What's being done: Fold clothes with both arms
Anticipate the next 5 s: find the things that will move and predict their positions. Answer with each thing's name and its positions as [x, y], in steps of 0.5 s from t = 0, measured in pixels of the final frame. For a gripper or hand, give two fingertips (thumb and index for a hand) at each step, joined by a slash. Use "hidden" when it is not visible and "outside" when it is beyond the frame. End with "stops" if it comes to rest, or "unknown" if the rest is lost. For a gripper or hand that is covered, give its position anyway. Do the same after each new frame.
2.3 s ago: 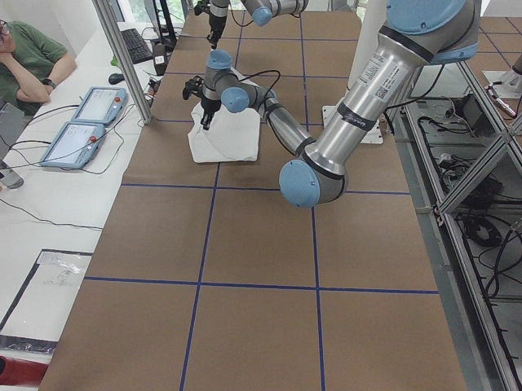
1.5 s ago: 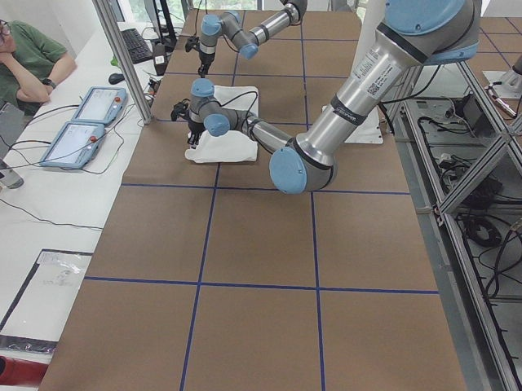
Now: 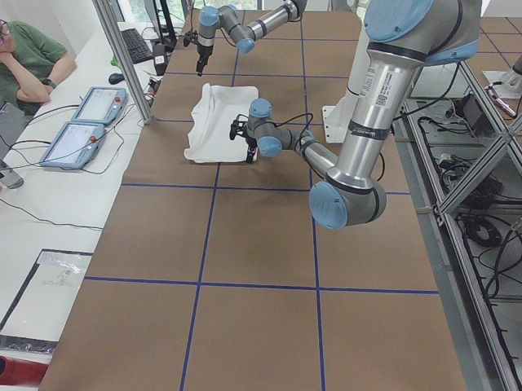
white shirt: [225, 125] [221, 131] [218, 138] [214, 145] [209, 152] [205, 158] [201, 163] stops
hand on the left: [4, 34]/[5, 26] [4, 34]/[5, 26] [4, 34]/[5, 26] [4, 34]/[5, 26] [7, 35]/[8, 28] [11, 37]/[12, 30] [23, 40]/[25, 37] [60, 51]/[65, 57] [30, 93]/[34, 98] [16, 113]/[19, 119] [21, 115]/[23, 121]
hand on the right: [39, 94]/[35, 99] [39, 94]/[35, 99] [39, 94]/[35, 99] [39, 94]/[35, 99] [39, 90]/[35, 97] [38, 87]/[34, 94] [46, 79]/[44, 86] [74, 58]/[81, 64] [94, 56]/[103, 60] [102, 55]/[110, 57] [100, 53]/[108, 53]
robot's left gripper: [249, 163]/[253, 148] [251, 160]/[253, 153] [248, 159]/[248, 158] [204, 184]/[204, 184] [169, 193]/[170, 192] [159, 192]/[165, 186] [156, 192]/[169, 179] stops
robot's right gripper: [200, 76]/[205, 66] [200, 76]/[205, 66] [200, 77]/[205, 66] [201, 78]/[206, 68] [204, 85]/[210, 75] [210, 101]/[217, 92] [210, 117]/[217, 109] [207, 128]/[212, 121] [207, 131]/[211, 126] stops

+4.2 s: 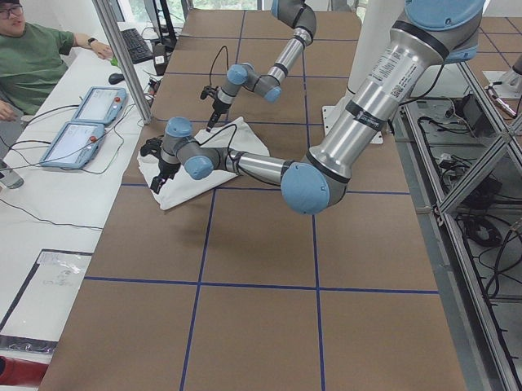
white shirt: [201, 163] [202, 162] [202, 161] [202, 160] [209, 145] [222, 137] [235, 128] stops
green-tipped grabber tool: [116, 59] [116, 59] [116, 59] [116, 59] [116, 59] [114, 60] [113, 60] [108, 60] [102, 60] stops
hand on the left: [14, 112]/[17, 117] [18, 114]/[21, 119] [23, 116]/[24, 122] [27, 117]/[28, 124] stops
hand on the right: [103, 56]/[112, 59] [101, 54]/[109, 55] [100, 52]/[107, 52] [98, 50]/[104, 48] [71, 30]/[63, 26] [84, 41]/[82, 39] [100, 56]/[107, 56] [111, 49]/[120, 49] [120, 34]/[130, 33] [109, 45]/[119, 45] [93, 61]/[103, 63]
robot's right gripper: [208, 132]/[211, 127] [209, 132]/[211, 128] [210, 131]/[210, 130] [209, 126]/[209, 126] [216, 112]/[216, 111] [246, 104]/[246, 103] [261, 103]/[261, 102] [254, 106]/[254, 99] [252, 113]/[253, 101] [259, 113]/[257, 102] [263, 116]/[262, 105]

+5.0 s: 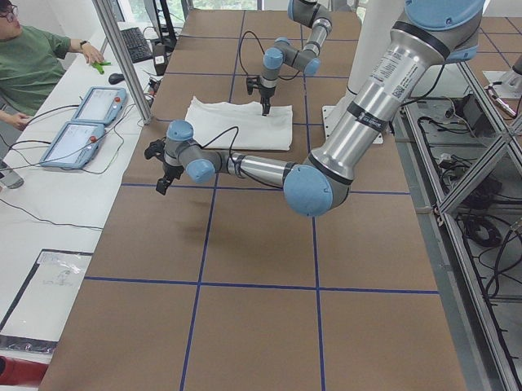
robot's right gripper: [264, 117]/[262, 105] [266, 114]/[263, 102] [271, 101]/[267, 89] [273, 92]/[269, 80] [251, 103]/[248, 92] [236, 110]/[234, 104] [233, 109]/[233, 108] [232, 108]/[232, 106] [233, 109]/[232, 105] [232, 107]/[232, 107] [236, 104]/[236, 104]

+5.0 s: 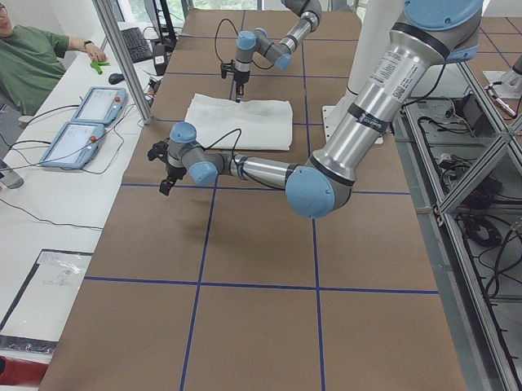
robot's left gripper: [166, 194]/[179, 180] [166, 194]/[179, 180] [168, 189]/[182, 174] [197, 173]/[207, 156] [244, 156]/[249, 138] [270, 152]/[272, 133] [280, 153]/[282, 136] [281, 151]/[283, 138] [284, 150]/[286, 137] [285, 148]/[286, 139] [286, 142]/[286, 141]
robot's right gripper: [237, 103]/[237, 103] [243, 97]/[242, 95] [241, 96]/[240, 88] [249, 89]/[250, 81] [270, 85]/[273, 79] [277, 86]/[280, 82] [277, 86]/[280, 82] [278, 86]/[280, 82] [278, 87]/[280, 82] stops

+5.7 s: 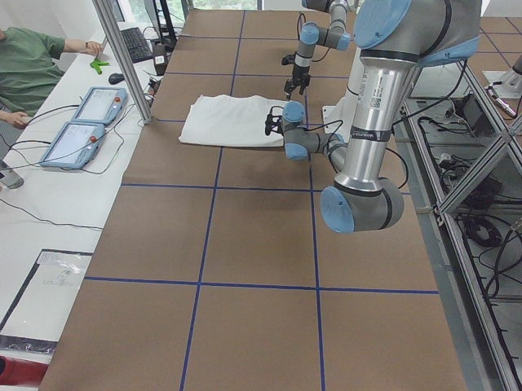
white shirt: [239, 121] [239, 121] [239, 121] [239, 121] [239, 121] [240, 121] [246, 120] [250, 121] [254, 123] [253, 125] [247, 126]
hand on the right: [95, 55]/[101, 54] [94, 54]/[100, 53] [58, 39]/[61, 36] [2, 16]/[0, 10] outside outside outside outside outside outside outside
robot's left gripper: [286, 141]/[286, 140] [286, 140]/[286, 140] [286, 139]/[286, 139] [286, 140]/[286, 139] [286, 139]/[286, 139] [286, 138]/[286, 137] [296, 121]/[296, 121] [308, 105]/[308, 105] [281, 112]/[281, 112] [251, 114]/[251, 114] [232, 116]/[232, 116]
robot's right gripper: [288, 99]/[299, 95] [287, 110]/[299, 107] [286, 113]/[298, 110] [285, 113]/[297, 110] [286, 114]/[294, 112] [287, 110]/[288, 110] [295, 93]/[296, 93] [304, 76]/[305, 76] [288, 81]/[288, 81] [269, 88]/[270, 87] [255, 90]/[255, 90]

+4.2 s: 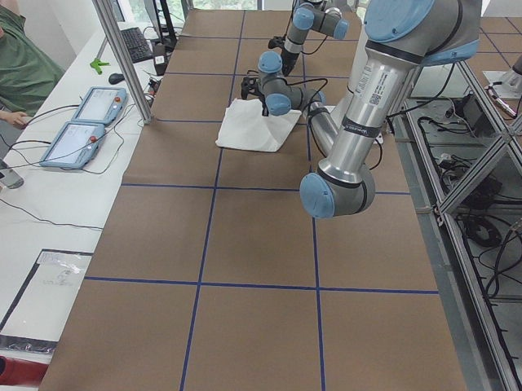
white shirt: [256, 124] [250, 125] [245, 127] stops
robot's left gripper: [267, 114]/[267, 113] [241, 115]/[241, 115] [226, 116]/[226, 116] [218, 121]/[218, 120] [210, 128]/[214, 116] [196, 145]/[206, 130] [182, 162]/[196, 148] stops
robot's right gripper: [278, 85]/[279, 85] [263, 87]/[263, 87] [249, 93]/[249, 93] [239, 95]/[240, 95] [227, 93]/[234, 87] [224, 101]/[234, 91] [240, 117]/[247, 106] [259, 129]/[261, 116] [264, 129]/[265, 120] [265, 124]/[265, 121] [262, 119]/[262, 119]

